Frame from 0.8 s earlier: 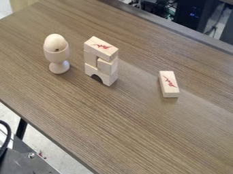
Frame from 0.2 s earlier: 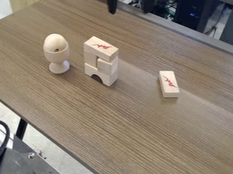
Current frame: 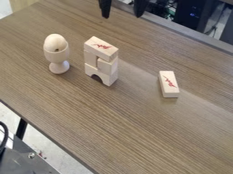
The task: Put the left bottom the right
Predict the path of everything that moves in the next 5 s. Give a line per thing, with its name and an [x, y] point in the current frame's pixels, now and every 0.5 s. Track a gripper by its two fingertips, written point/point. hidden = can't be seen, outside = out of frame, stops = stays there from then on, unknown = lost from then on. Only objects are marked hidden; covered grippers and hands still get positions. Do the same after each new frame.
wooden block with red scribble: [101, 49] [101, 49] [101, 49] [101, 49] [101, 49] [101, 49] [101, 45] [106, 29] [129, 34] [153, 46] [163, 59]
black robot gripper: [106, 18]/[138, 17] [95, 32]/[125, 29] [89, 42]/[117, 37] [90, 47]/[116, 41] [91, 52]/[115, 45] [91, 56]/[113, 48] [92, 53]/[111, 44] [97, 38]/[115, 29] [118, 40]/[139, 36] [139, 50]/[162, 50] [150, 64]/[172, 63]

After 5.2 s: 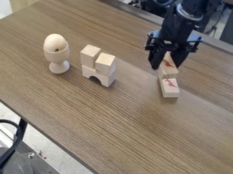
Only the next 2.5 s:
wooden block with red scribble: [168, 65] [170, 69] [173, 73] [174, 75] [174, 77] [174, 78]
black robot gripper: [155, 69]/[175, 68] [158, 73]/[178, 72] [161, 78]/[181, 75] [162, 80]/[182, 78] [162, 81]/[183, 80] [162, 82]/[183, 81]

